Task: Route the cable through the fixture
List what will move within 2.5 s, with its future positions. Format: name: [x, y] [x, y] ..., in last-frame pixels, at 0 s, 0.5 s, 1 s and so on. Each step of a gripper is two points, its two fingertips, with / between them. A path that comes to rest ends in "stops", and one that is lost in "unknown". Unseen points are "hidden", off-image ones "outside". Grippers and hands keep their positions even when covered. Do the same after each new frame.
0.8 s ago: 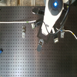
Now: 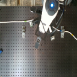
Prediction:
robot's right gripper: [46, 20]/[46, 20] [45, 18]/[45, 17] [45, 19]/[45, 19] [44, 20]/[44, 19] [43, 20]/[43, 19] [42, 20]/[42, 19]

